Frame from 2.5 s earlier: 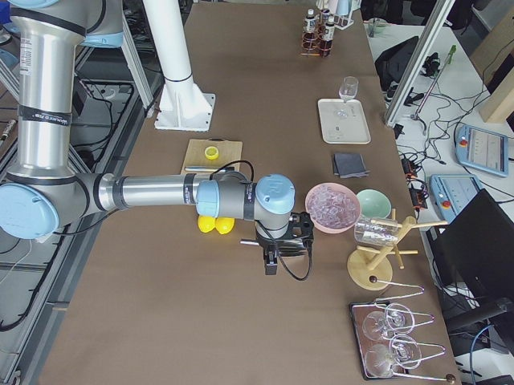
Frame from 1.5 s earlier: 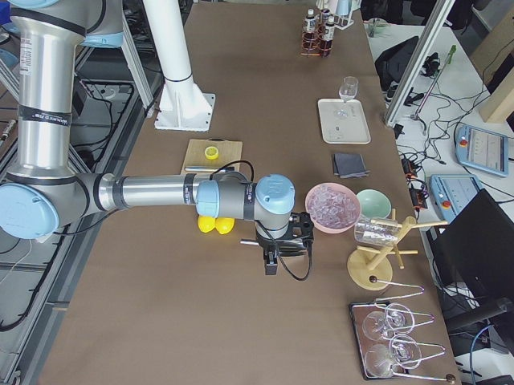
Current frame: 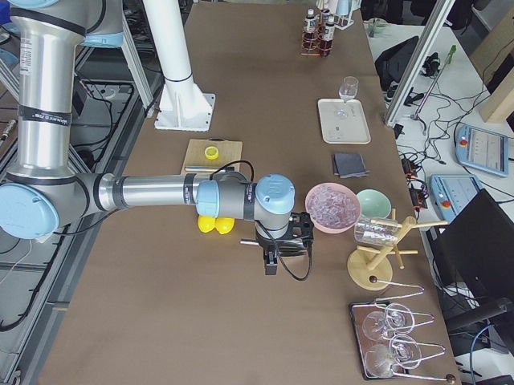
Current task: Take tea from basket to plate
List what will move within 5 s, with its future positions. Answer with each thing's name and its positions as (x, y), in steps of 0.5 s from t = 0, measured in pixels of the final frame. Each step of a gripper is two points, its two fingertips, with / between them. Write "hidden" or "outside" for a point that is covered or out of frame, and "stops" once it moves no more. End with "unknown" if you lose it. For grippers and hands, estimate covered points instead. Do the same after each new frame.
robot's left gripper: outside/(287, 3) outside/(288, 3) outside/(288, 3) outside/(290, 0) outside outside outside outside outside stops

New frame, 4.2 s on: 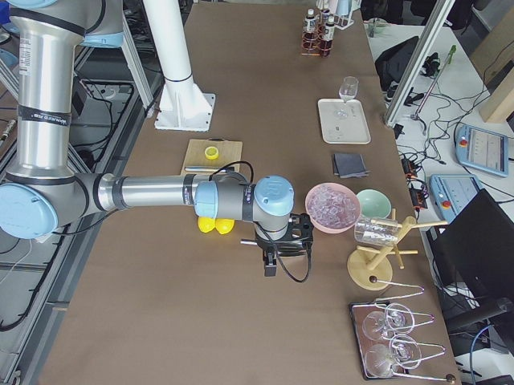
copper wire basket: (317, 37) (317, 37) (317, 37) (317, 37) (313, 36) (310, 39) (308, 45) (303, 58) (295, 77) (288, 87) (281, 94)
tea bottle with white cap: (327, 38) (327, 38) (327, 38) (327, 38) (323, 37) (321, 41) (319, 47) (314, 62) (308, 83) (300, 93) (293, 100)
tea bottle with white cap: (308, 30) (308, 30) (308, 30) (308, 30) (305, 28) (303, 32) (302, 37) (297, 52) (288, 72) (280, 82) (273, 89)
tea bottle with white cap: (323, 27) (323, 27) (323, 27) (323, 27) (320, 25) (318, 27) (318, 32) (313, 46) (305, 65) (298, 73) (292, 79)
robot's left gripper: outside outside outside outside outside outside (322, 1)/(318, 1) (317, 18)/(312, 19) (308, 38)/(304, 39) (295, 52)/(290, 52) (288, 56)/(283, 57)

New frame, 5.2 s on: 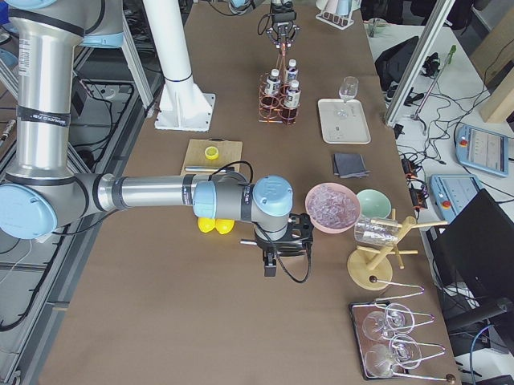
robot's right gripper: (267, 241)/(269, 270) (267, 242)/(269, 270) (270, 238)/(272, 266) (281, 225)/(287, 251) (311, 176)/(322, 197) (315, 117)/(328, 135) (311, 92)/(323, 108) (304, 78)/(318, 91) (299, 72)/(313, 85) (295, 76)/(310, 87) (290, 75)/(304, 87)

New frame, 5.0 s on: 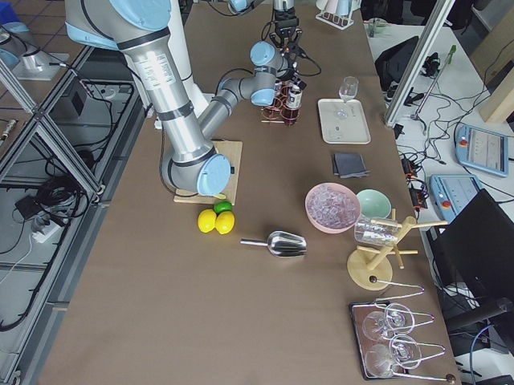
copper wire basket: (280, 97) (280, 97) (280, 97) (281, 97) (281, 97) (281, 97) (282, 97) (284, 97) (288, 96) (293, 87) (299, 70)
tea bottle with white cap: (292, 103) (292, 103) (293, 103) (293, 102) (294, 101) (297, 92) (306, 81) (323, 86) (343, 99) (353, 107) (351, 111)
tea bottle with white cap: (272, 93) (272, 93) (272, 93) (273, 93) (273, 93) (272, 93) (273, 93) (276, 92) (281, 91) (287, 82) (293, 65)
tea bottle with white cap: (290, 83) (290, 83) (290, 83) (290, 83) (290, 83) (289, 83) (289, 83) (292, 82) (297, 82) (302, 73) (308, 57)
robot's left gripper: (291, 59)/(286, 60) (291, 59)/(286, 60) (291, 59)/(286, 60) (291, 59)/(286, 60) (291, 59)/(286, 60) (291, 59)/(286, 60) (291, 59)/(286, 60) (291, 59)/(286, 60) (292, 57)/(288, 57) (298, 46)/(293, 47) (308, 31)/(303, 32)
robot's right gripper: (290, 75)/(304, 87) (290, 78)/(303, 88) (290, 81)/(302, 91) (292, 84)/(301, 91) (295, 86)/(300, 90) (299, 73)/(304, 77) (312, 57)/(317, 61) (324, 52)/(329, 57) (348, 70)/(353, 74) (362, 92)/(367, 97) (356, 95)/(361, 99)

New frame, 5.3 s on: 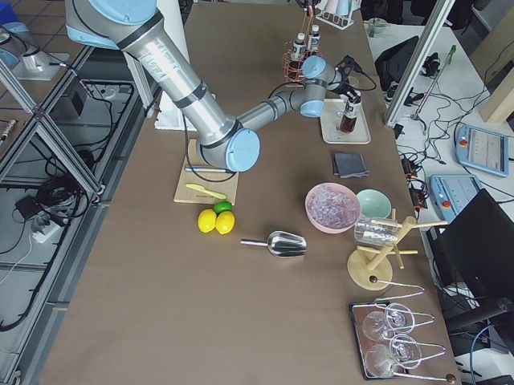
copper wire basket: (303, 59) (308, 47) (312, 39) (315, 37) stops
tea bottle with white cap: (296, 55) (301, 40) (305, 31) (308, 30) (310, 29) (312, 29) hidden (312, 30) stops
tea bottle with white cap: (312, 47) (316, 33) (319, 26) (322, 26) stops
robot's left gripper: (314, 19)/(309, 21) (318, 5)/(314, 6) outside outside outside outside outside outside outside outside outside
robot's right gripper: (354, 94)/(358, 99) (353, 95)/(357, 99) (353, 96)/(357, 100) (350, 95)/(357, 102) (346, 91)/(358, 103) (349, 88)/(360, 100) (342, 99)/(350, 111) (324, 158)/(329, 175) (292, 208)/(292, 230) (281, 234)/(281, 261) (284, 234)/(286, 262)

